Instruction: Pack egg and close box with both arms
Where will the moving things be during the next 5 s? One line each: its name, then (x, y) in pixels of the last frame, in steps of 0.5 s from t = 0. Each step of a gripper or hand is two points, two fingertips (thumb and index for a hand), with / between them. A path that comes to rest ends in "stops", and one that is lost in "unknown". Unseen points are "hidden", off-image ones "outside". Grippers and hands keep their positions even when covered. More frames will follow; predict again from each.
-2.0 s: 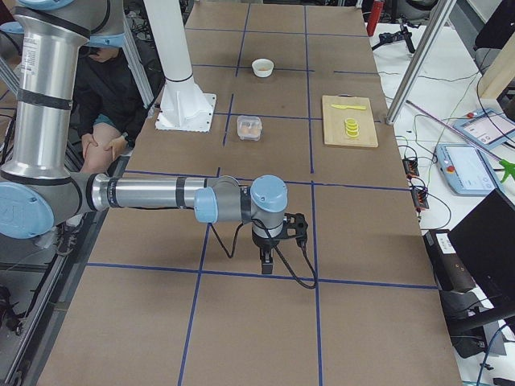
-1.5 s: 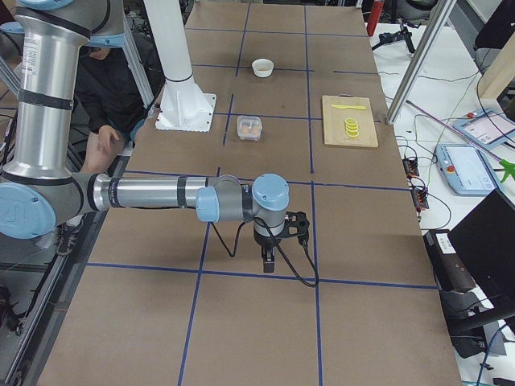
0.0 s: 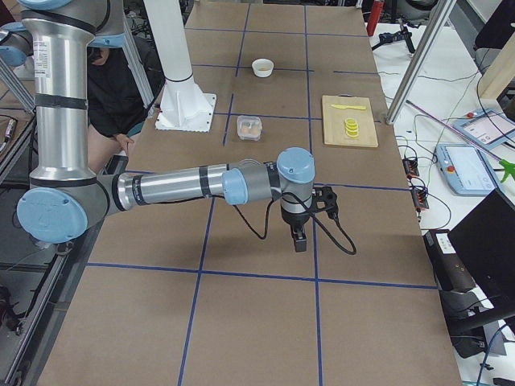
brown egg: (262, 70) (262, 70) (262, 70) (262, 70) (262, 70) (262, 70) (262, 70) (262, 70) (263, 70) (274, 66) (285, 62)
robot's left gripper: outside/(308, 0) (308, 19)/(298, 23) (292, 41)/(288, 45) (279, 55)/(279, 59) (268, 63)/(268, 68) (264, 66)/(264, 72) (265, 69)/(265, 75) (264, 71)/(264, 78) (263, 73)/(263, 78) (271, 66)/(269, 70) (285, 63)/(281, 67)

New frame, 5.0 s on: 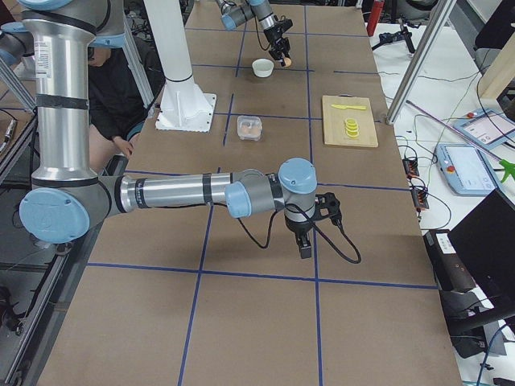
brown egg: (286, 62) (274, 79) (261, 96) (252, 109) (250, 116) (249, 121) stops
robot's left gripper: (287, 63)/(282, 68) (288, 75)/(281, 78) (270, 94)/(261, 97) (257, 111)/(247, 113) (253, 116)/(243, 118) (257, 112)/(239, 116) (267, 109)/(249, 113) (286, 89)/(269, 94) (311, 45)/(299, 54) (314, 13)/(309, 22) outside/(302, 7)

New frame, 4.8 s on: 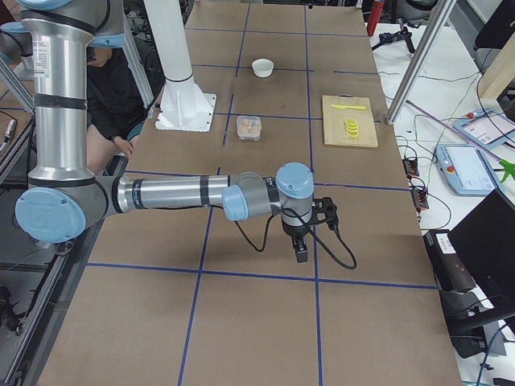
hand on the left: outside outside outside outside outside outside outside (103, 148)/(95, 157) (102, 145)/(94, 153) (100, 146)/(90, 150) (97, 145)/(86, 151)
hand on the right: (132, 147)/(129, 158) (132, 147)/(129, 158) (132, 147)/(129, 158) outside outside outside outside outside outside (110, 149)/(115, 159) (109, 149)/(114, 157)
robot's left gripper: (311, 2)/(308, 12) outside/(294, 1) outside outside outside outside outside outside outside outside outside
robot's right gripper: (294, 231)/(300, 258) (295, 224)/(301, 250) (288, 191)/(288, 207) (273, 170)/(273, 171) (265, 134)/(265, 134) (258, 116)/(258, 116) (263, 120)/(263, 120) (274, 130)/(272, 141) (284, 170)/(286, 188) (283, 222)/(288, 247) (261, 250)/(262, 278)

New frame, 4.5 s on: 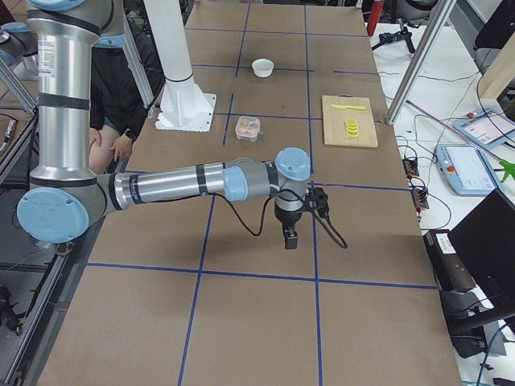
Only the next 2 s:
hand on the left: (100, 146)/(90, 150) (97, 145)/(86, 151) (93, 144)/(82, 152) (90, 143)/(79, 151) (89, 139)/(77, 146)
robot's right gripper: (283, 222)/(288, 247) (261, 250)/(262, 278) (259, 255)/(260, 282) stops

